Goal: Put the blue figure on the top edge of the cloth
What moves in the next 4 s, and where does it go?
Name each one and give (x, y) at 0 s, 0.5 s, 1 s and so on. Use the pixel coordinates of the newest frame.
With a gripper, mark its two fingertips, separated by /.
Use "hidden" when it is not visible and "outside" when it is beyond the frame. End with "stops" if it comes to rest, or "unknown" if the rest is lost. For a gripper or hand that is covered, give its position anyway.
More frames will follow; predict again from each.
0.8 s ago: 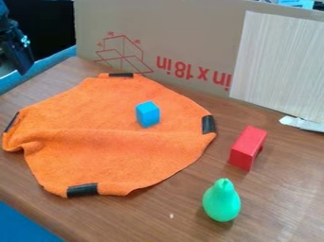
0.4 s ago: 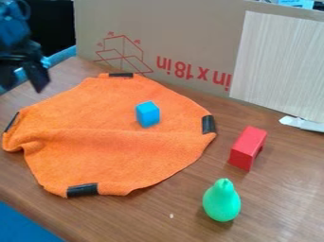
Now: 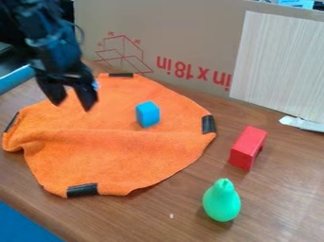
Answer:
blue cube: (148, 114) (148, 114) (148, 114) (149, 115) (150, 116) (149, 111) (157, 118) (153, 159) (149, 201)
black robot gripper: (89, 110)/(58, 104) (122, 112)/(96, 103) (142, 120)/(121, 108) (145, 129)/(126, 115) (154, 125)/(138, 114) (156, 118)/(141, 109) (163, 127)/(147, 116) (160, 171)/(144, 157) (157, 215)/(141, 198)

